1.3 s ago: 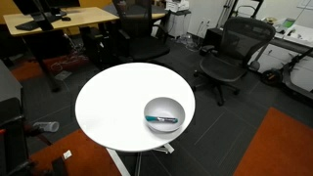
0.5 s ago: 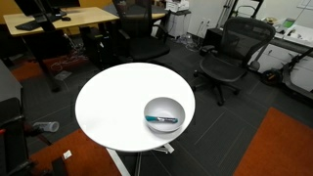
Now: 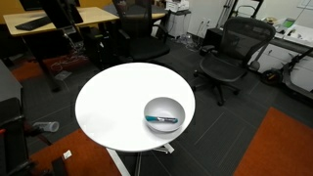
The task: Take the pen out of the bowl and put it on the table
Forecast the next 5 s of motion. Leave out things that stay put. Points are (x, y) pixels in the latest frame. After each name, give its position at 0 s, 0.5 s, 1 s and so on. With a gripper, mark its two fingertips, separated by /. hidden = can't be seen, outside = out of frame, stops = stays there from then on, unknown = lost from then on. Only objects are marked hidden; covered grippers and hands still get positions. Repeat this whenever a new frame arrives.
gripper: (80, 39)/(79, 23) (107, 56)/(108, 38) (129, 70)/(129, 53) (144, 85)/(144, 67) (155, 101)/(154, 82) (162, 111)/(160, 93) (165, 118)/(163, 100) (167, 121)/(165, 104) (168, 124)/(166, 107) (169, 126)/(167, 110) (169, 128)/(167, 114)

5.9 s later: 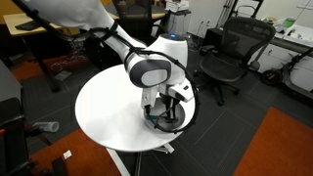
teal marker pen: (162, 118) (159, 105) (156, 92) (138, 85) (123, 88) (112, 97) (109, 104) (110, 111) (111, 117) stops
gripper: (170, 122)/(170, 119) (175, 114)/(174, 111) (167, 98)/(167, 94) (147, 89)/(148, 86) (125, 93)/(127, 91) (116, 103)/(118, 100) (116, 111)/(118, 107) (117, 118)/(119, 115) (116, 120)/(122, 112) (117, 118)/(127, 102) (114, 104)/(125, 88)

